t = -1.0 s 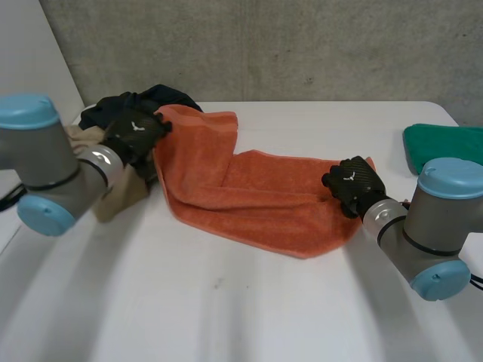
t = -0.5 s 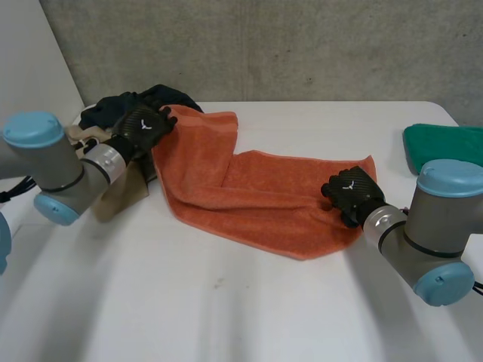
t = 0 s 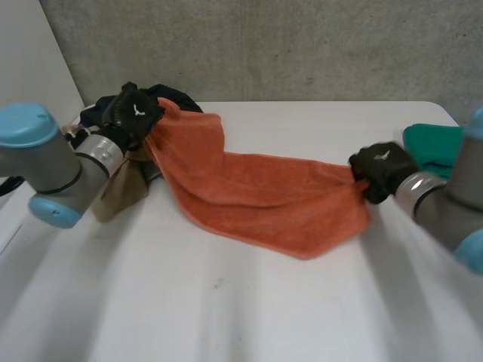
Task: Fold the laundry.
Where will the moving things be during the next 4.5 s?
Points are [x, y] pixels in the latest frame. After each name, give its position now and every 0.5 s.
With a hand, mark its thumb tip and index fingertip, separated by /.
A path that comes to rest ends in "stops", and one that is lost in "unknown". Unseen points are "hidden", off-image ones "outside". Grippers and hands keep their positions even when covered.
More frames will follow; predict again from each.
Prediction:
orange towel: [253, 190] [266, 202] [257, 197] [249, 192] [240, 188] [232, 184] [265, 204] [289, 81] [269, 157] [269, 191]
left robot hand: [149, 137]/[163, 113] [149, 207]/[162, 189] [139, 196]/[148, 179] [128, 186]/[134, 170] [127, 183]/[133, 168] [126, 180]/[132, 166] [127, 225]/[136, 210] outside [152, 224]/[158, 209] [129, 240]/[135, 222]
right robot hand: [366, 193]/[356, 177] [378, 190]/[359, 142] [381, 211]/[359, 171] [383, 232]/[359, 201] [371, 215]/[353, 189] [358, 195]/[346, 177] [415, 231]/[401, 220] outside [426, 219]/[414, 210] [437, 235]/[423, 225]

